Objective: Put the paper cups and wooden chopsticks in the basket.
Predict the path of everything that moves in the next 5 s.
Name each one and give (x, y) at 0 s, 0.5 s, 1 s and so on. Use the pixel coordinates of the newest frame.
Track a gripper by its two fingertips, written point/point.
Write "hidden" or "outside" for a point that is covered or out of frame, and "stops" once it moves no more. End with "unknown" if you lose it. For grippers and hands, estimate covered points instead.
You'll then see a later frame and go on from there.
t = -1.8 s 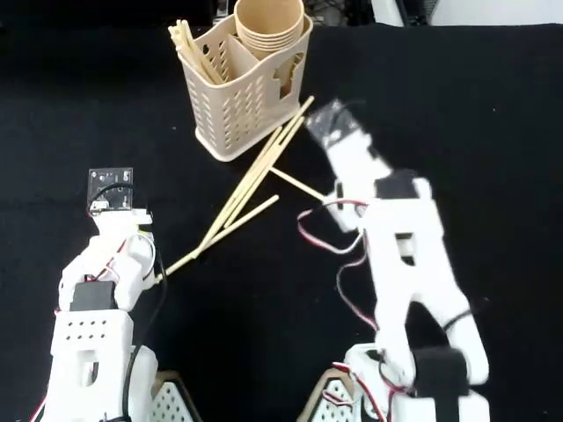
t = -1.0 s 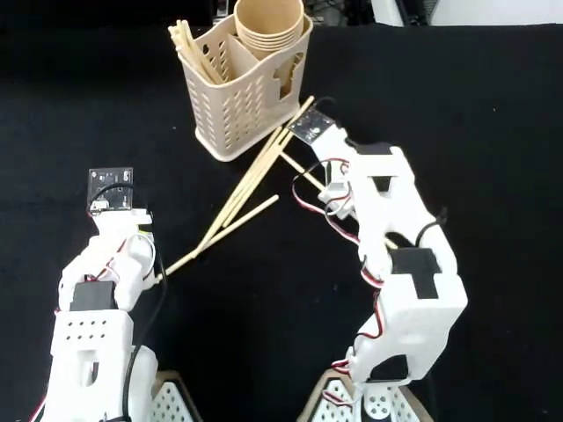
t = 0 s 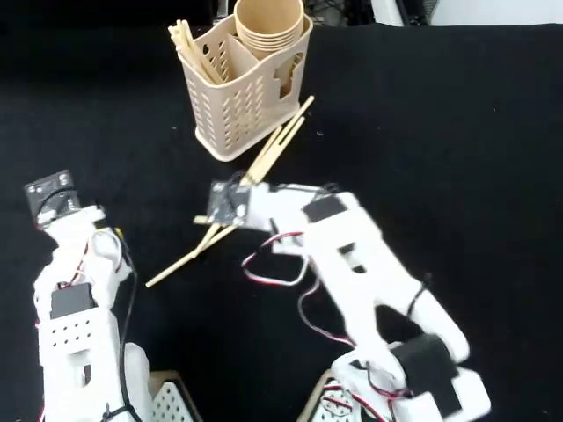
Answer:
wooden chopstick: (276, 227) (252, 245) (252, 255) (251, 256) (252, 261) stops
wooden chopstick: (213, 241) (213, 241) (213, 241) (214, 242) (217, 253) (216, 261) stops
wooden chopstick: (268, 161) (268, 161) (268, 161) (272, 162) (283, 164) (292, 164) (296, 164) (300, 164) stops
wooden chopstick: (247, 187) (247, 187) (247, 187) (247, 194) (247, 211) (255, 210) (261, 215) (266, 221) (272, 228) (273, 254) (272, 276)
wooden chopstick: (258, 172) (258, 172) (258, 172) (270, 179) (285, 213) (281, 234) (289, 236) (295, 239) (302, 241) (308, 266) (311, 284)
right gripper: (283, 230)/(284, 224) (252, 248)/(251, 242) (236, 241)/(232, 221) (231, 223)/(228, 205) (231, 217)/(230, 209) (243, 213)/(242, 206) (252, 217)/(252, 210) (260, 223)/(261, 216) (268, 230)/(270, 223) (269, 255)/(271, 248) (273, 257)/(277, 250)

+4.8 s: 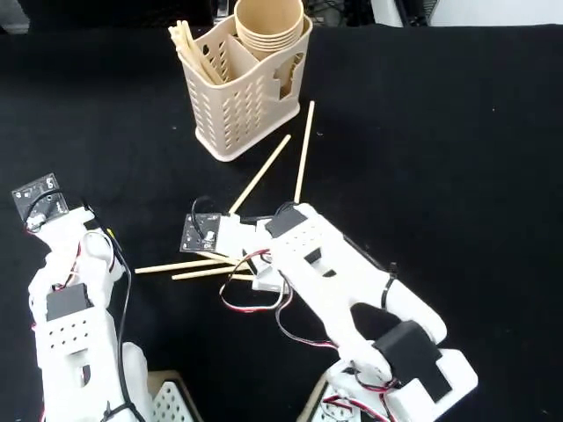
wooden chopstick: (303, 164) (304, 164) (306, 164) (307, 166) (306, 176) (318, 201) (302, 244) (289, 241) stops
wooden chopstick: (274, 272) (271, 283) (268, 295) (266, 304) stops
right gripper: (268, 273)/(270, 266) (280, 234)/(286, 227) (292, 194)/(303, 189) (301, 163)/(315, 160) (301, 170)/(309, 167) (318, 207)/(324, 202) (312, 247)/(312, 240) (297, 233)/(299, 217) (265, 190)/(279, 176) (251, 186)/(266, 172) (258, 195)/(268, 183)

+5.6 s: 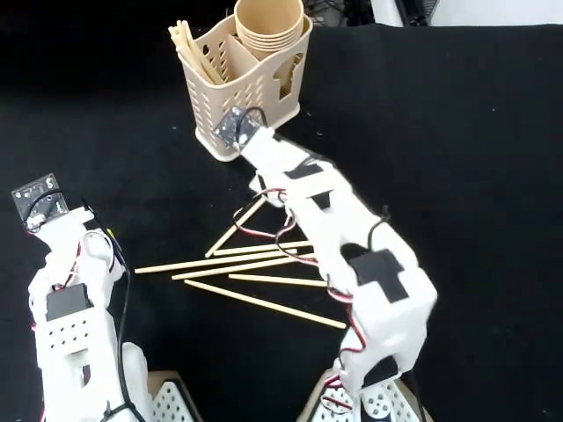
wooden chopstick: (252, 265) (252, 267) (252, 268) (252, 269) (252, 267) (256, 257) (270, 237) (283, 243) (292, 222) (301, 203) (310, 185)
wooden chopstick: (216, 261) (215, 270) (215, 271) (215, 272) (214, 270) (215, 260) (219, 244) (228, 244) (231, 221) (242, 206) (254, 201)
wooden chopstick: (293, 245) (295, 250) (296, 254) (297, 257) (297, 255) (302, 249) (317, 237) (329, 244) (339, 225) (348, 212) (355, 200)
wooden chopstick: (260, 203) (267, 229) (276, 245) (281, 255) (280, 253) (286, 246) (301, 234) (314, 240) (324, 220) (333, 204) (342, 189)
right gripper: (267, 198)/(277, 187) (281, 222)/(289, 211) (283, 243)/(289, 227) (281, 263)/(286, 242) (276, 269)/(277, 249) (280, 256)/(281, 244) (296, 239)/(298, 229) (307, 244)/(310, 235) (312, 223)/(316, 214) (320, 206)/(325, 197) (329, 190)/(336, 182)

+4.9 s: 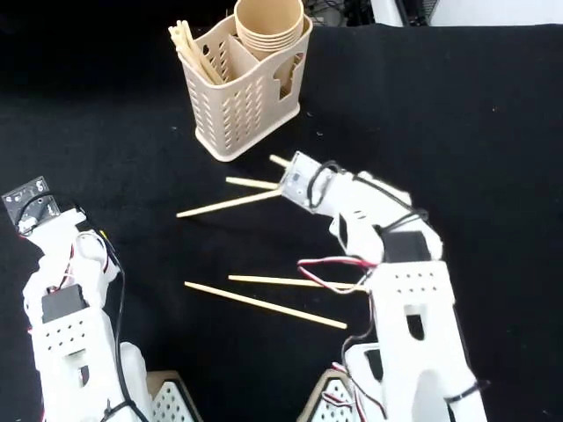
wooden chopstick: (310, 192) (310, 156) (324, 72) (339, 51) (312, 33) (281, 26) (253, 33) (242, 44) (241, 55) (240, 66) (239, 70)
wooden chopstick: (253, 199) (255, 211) stops
wooden chopstick: (354, 205) (359, 183) (356, 119) (350, 95) (339, 105) (353, 193) (367, 250) (368, 254) (370, 259) (371, 264) (371, 266)
wooden chopstick: (341, 194) (347, 168) (351, 95) (341, 60) (314, 33) (285, 24) (258, 32) (248, 44) (247, 56) (247, 67) (246, 72)
right gripper: (329, 196)/(335, 187) (331, 167)/(338, 159) (346, 104)/(355, 100) (335, 51)/(346, 49) (308, 20)/(319, 18) (277, 5)/(287, 3) (244, 5)/(259, 2) (231, 10)/(254, 6) (231, 19)/(260, 14) (231, 27)/(267, 22) (274, 81)/(312, 73)

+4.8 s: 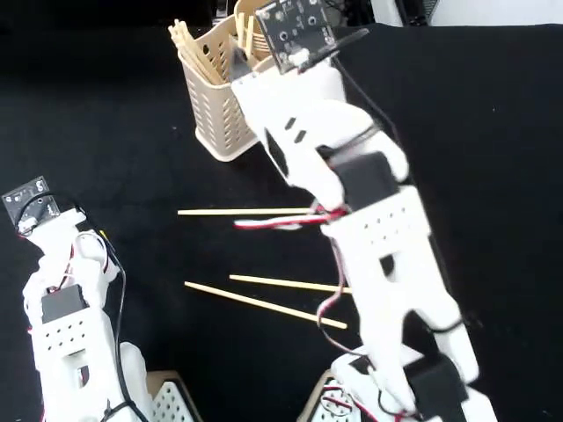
wooden chopstick: (255, 211) (255, 211) (255, 211) (255, 211) (255, 211) (255, 211) (255, 211) (255, 211) (255, 211) (259, 209) (290, 237)
wooden chopstick: (371, 266) (371, 266) (371, 266) (371, 266) (371, 262) (348, 251) (314, 252) stops
right gripper: (236, 47)/(276, 40) (333, 132)/(366, 123) (352, 207)/(373, 200) (355, 233)/(370, 226) (354, 231)/(360, 227) (310, 231)/(314, 225) (253, 240)/(259, 223) (264, 231)/(268, 218) (274, 222)/(277, 213) (281, 218)/(284, 211) (312, 244)/(315, 236)

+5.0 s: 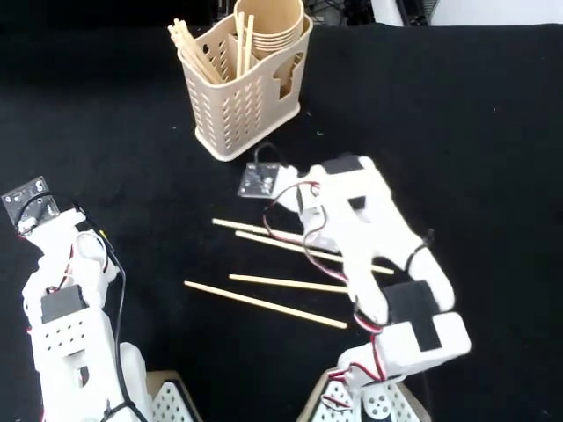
wooden chopstick: (266, 304) (266, 304) (266, 304) (268, 298) (268, 298) (271, 302) (272, 302) (273, 302) (273, 300) (274, 295) (282, 277)
left gripper: (90, 250)/(80, 254) (90, 250)/(80, 254) (90, 250)/(80, 254) (90, 250)/(80, 254) (90, 250)/(80, 254) (90, 250)/(80, 254) (90, 250)/(80, 254) (90, 250)/(80, 254) (90, 249)/(81, 254) (91, 248)/(82, 252) (95, 239)/(85, 242)
right gripper: (312, 244)/(315, 236) (313, 271)/(318, 255) (299, 303)/(302, 283) (296, 308)/(299, 295) (299, 307)/(302, 297) (300, 303)/(303, 285) (298, 310)/(301, 284) (296, 315)/(299, 284) (297, 310)/(300, 283) (300, 302)/(302, 286) (306, 284)/(308, 275)

